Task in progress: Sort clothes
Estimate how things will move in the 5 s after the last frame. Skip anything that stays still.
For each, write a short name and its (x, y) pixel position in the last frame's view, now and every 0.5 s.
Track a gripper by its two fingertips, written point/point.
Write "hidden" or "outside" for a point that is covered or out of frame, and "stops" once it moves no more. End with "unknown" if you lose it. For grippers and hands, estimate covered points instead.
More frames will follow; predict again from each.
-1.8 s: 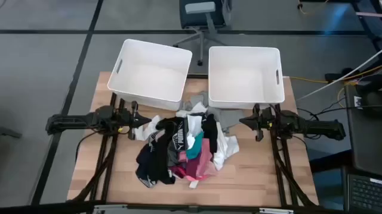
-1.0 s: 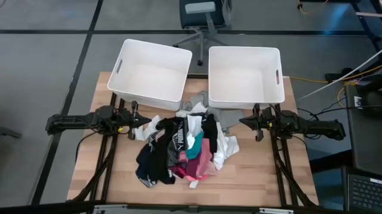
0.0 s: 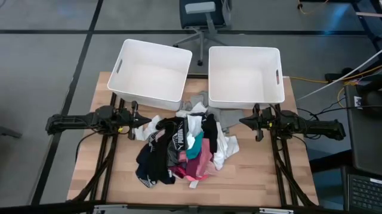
robot's left gripper: (152, 120)/(152, 120) (152, 120)/(152, 120) (152, 120)/(152, 120) (150, 117)/(150, 117) (142, 111)/(142, 111) (140, 110)/(140, 110) (140, 109)/(140, 110) (138, 108)/(138, 108) stops
robot's right gripper: (239, 121)/(239, 120) (239, 121)/(239, 120) (239, 119)/(239, 119) (241, 118)/(241, 118) (244, 116)/(243, 116) (233, 119)/(233, 119) (227, 140)/(227, 139) (223, 148)/(225, 141) (221, 153)/(223, 143) (222, 147)/(222, 147) (223, 140)/(223, 140)

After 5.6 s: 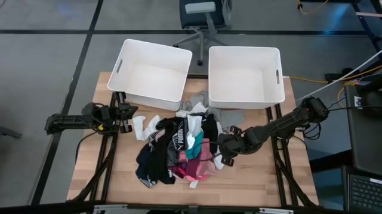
white sock: (224, 147) (223, 146) (223, 145) (223, 134) (228, 105) (239, 78) (237, 83) (235, 86) stops
robot's right gripper: (221, 150)/(223, 145) (219, 148)/(220, 145) (220, 143)/(220, 143) (227, 121)/(227, 121) (237, 88)/(238, 88) (254, 48)/(254, 48) (242, 62)/(242, 62) (233, 79)/(238, 73) (220, 97)/(224, 88) (202, 135)/(202, 124) (192, 147)/(191, 137)

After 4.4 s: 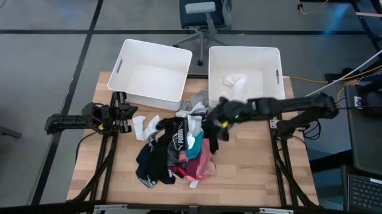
white sock: (193, 130) (193, 130) (193, 130) (198, 120) (205, 108) (226, 85) (246, 62) hidden hidden hidden (239, 79)
robot's right gripper: (206, 129)/(206, 118) (192, 147)/(191, 136) (191, 144)/(190, 141) (195, 128)/(195, 128) (216, 95)/(216, 94) (243, 61)/(244, 60) (260, 44)/(261, 44) (245, 59)/(248, 58) (233, 70)/(240, 62) (205, 113)/(207, 103) (197, 118)/(200, 109)

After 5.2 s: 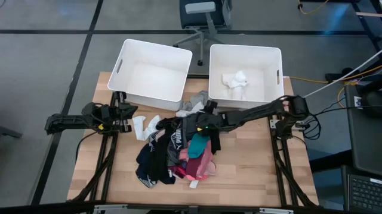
white sock: (193, 111) (193, 111) (204, 115) (210, 116) (216, 118) (218, 118) (219, 118) (219, 118) (219, 118) (219, 117) (216, 117)
grey Puma underwear: (183, 136) (184, 136) (198, 144) (204, 145) (211, 146) (213, 146) stops
teal sock: (198, 144) (198, 144) (213, 159) (218, 162) (223, 165) stops
pink and maroon clothes: (195, 162) (195, 162) (201, 174) (204, 175) (207, 176) stops
black garment: (211, 133) (214, 134) (233, 158) (239, 162) (244, 166) stops
black garment: (163, 150) (163, 150) (171, 147) (178, 146) (184, 144) stops
navy underwear: (149, 159) (149, 159) (157, 151) (162, 148) (167, 145) (170, 143) stops
light grey garment: (227, 118) (229, 119) (251, 139) (254, 142) (258, 146) stops
robot's right gripper: (197, 120)/(200, 111) (206, 133)/(208, 125) (224, 149)/(225, 140) (192, 128)/(194, 119) (222, 146)/(222, 137) (223, 138)/(224, 129) (226, 131)/(228, 123) (222, 132)/(224, 124) (222, 128)/(222, 126) (223, 123)/(223, 123) (221, 115)/(221, 114)

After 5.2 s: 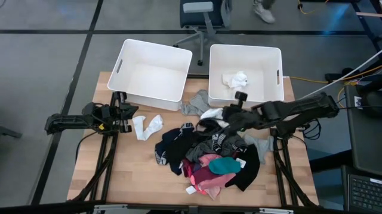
white sock: (215, 117) (227, 88) (231, 77) (230, 79) (230, 87) stops
robot's right gripper: (222, 108)/(222, 108) (236, 78)/(237, 77) (241, 64)/(242, 63) (237, 67)/(241, 62) (207, 92)/(211, 83) (184, 118)/(185, 107) (168, 127)/(168, 117) (157, 132)/(157, 122) (149, 135)/(150, 126) (155, 132)/(156, 124) (156, 128)/(156, 128)

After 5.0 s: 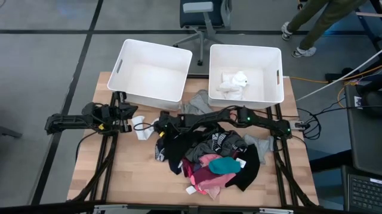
white sock: (145, 128) (146, 127) (160, 126) (185, 111) (213, 92) (242, 64) (244, 64) (239, 72) (238, 75) stops
robot's right gripper: (156, 128)/(156, 128) (156, 121)/(156, 121) (161, 120)/(161, 120) (182, 112)/(182, 111) (219, 83)/(220, 82) (252, 55)/(253, 54) (254, 56)/(255, 56) (242, 72)/(242, 71) (237, 78)/(240, 74) (236, 81)/(243, 74) (233, 111)/(238, 102)

